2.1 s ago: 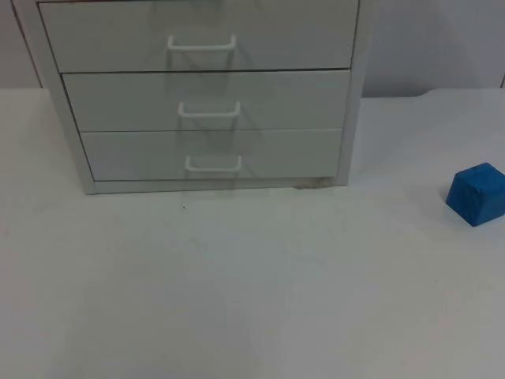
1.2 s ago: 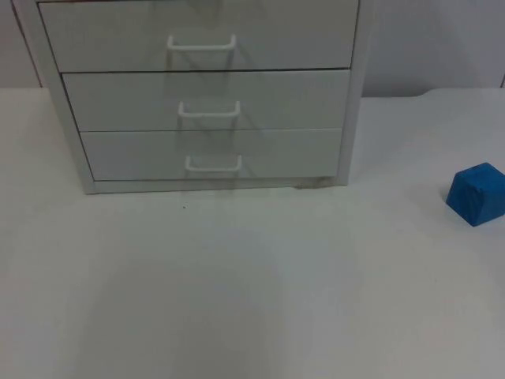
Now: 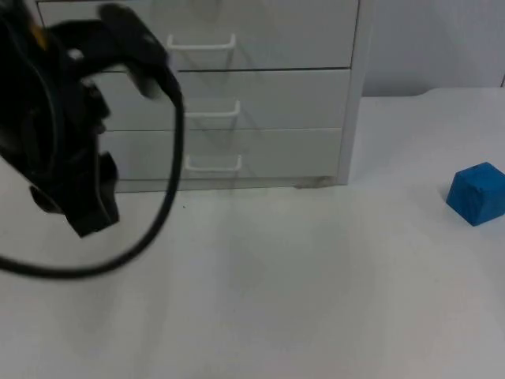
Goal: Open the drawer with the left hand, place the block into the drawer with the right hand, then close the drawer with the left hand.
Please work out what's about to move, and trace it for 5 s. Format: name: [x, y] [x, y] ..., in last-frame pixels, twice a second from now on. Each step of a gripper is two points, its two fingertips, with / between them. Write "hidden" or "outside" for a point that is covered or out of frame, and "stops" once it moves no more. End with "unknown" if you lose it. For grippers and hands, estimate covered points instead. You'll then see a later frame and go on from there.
gray drawer with white handle: [211, 155] [211, 155] [211, 155] [211, 155] [211, 155] [211, 157] [211, 159] [211, 187] [210, 214] stops
robot's left gripper: [93, 187]/[107, 224] [187, 154]/[190, 201] [224, 192]/[225, 235] [226, 178]/[231, 217] [222, 170]/[227, 207] [213, 172]/[216, 200] [214, 191]/[214, 194] [214, 245]/[214, 249] [215, 314]/[214, 319] [217, 299]/[215, 339] [220, 254]/[235, 318]

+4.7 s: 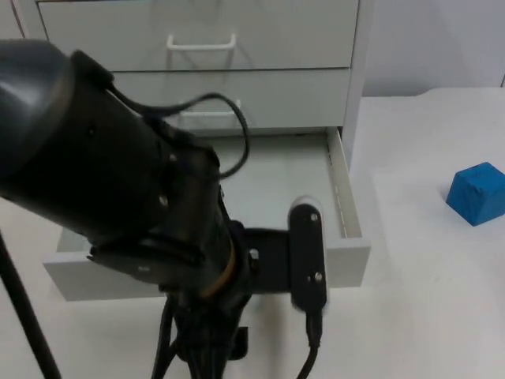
blue block: [479, 194] [479, 194] [479, 194] [479, 194] [479, 194] [479, 194] [479, 194] [479, 194] [481, 190] [496, 155] hidden
robot's left gripper: [225, 279]/[225, 338] [218, 245]/[243, 312] [91, 182]/[140, 213] outside outside outside stops
robot's right gripper: outside outside outside outside outside outside outside [491, 146]/outside [456, 196]/[502, 177] [487, 137]/outside outside

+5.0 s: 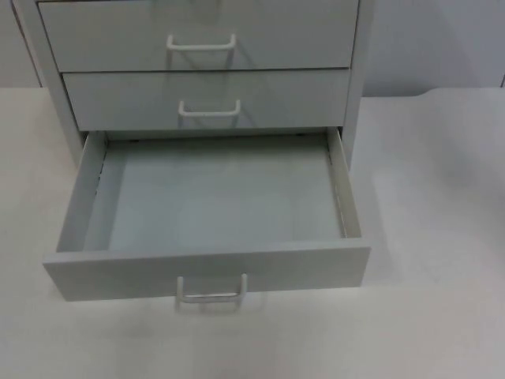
blue block: hidden [418, 118] [277, 163] [264, 204] [259, 212] stops
robot's right gripper: outside [393, 106]/[436, 92] [256, 149]/[295, 135] [238, 209]/[272, 194] [224, 164]/[278, 146] [284, 92]/[351, 75] [375, 225]/[441, 198] [430, 196]/[494, 181] outside outside outside

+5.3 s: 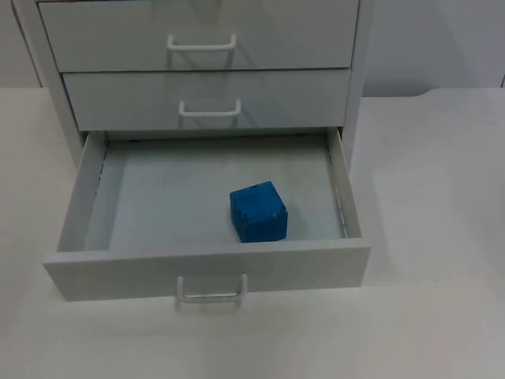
gray drawer with white handle: [210, 214] [210, 214] [210, 214] [210, 214] [210, 214] [210, 214] [209, 212] [210, 190] [210, 175] [210, 162] [211, 155]
blue block: [259, 212] [259, 212] [259, 212] [259, 212] [259, 212] [259, 212] [258, 210] [255, 176] hidden hidden hidden
robot's left gripper: outside outside [105, 181]/[105, 181] [213, 237]/[213, 237] [237, 279]/[237, 279] [196, 279]/[196, 279] [198, 283]/[198, 283] [190, 228]/[190, 228] [191, 179]/[191, 179] [193, 162]/[193, 162] [189, 206]/[189, 206]

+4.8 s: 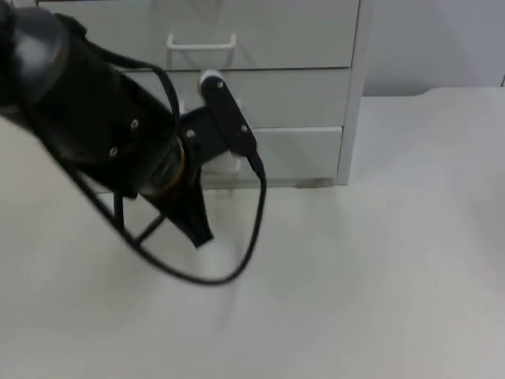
robot's left gripper: [179, 179]/[179, 179] [197, 233]/[197, 233] [139, 154]/[139, 155] outside outside outside outside outside stops

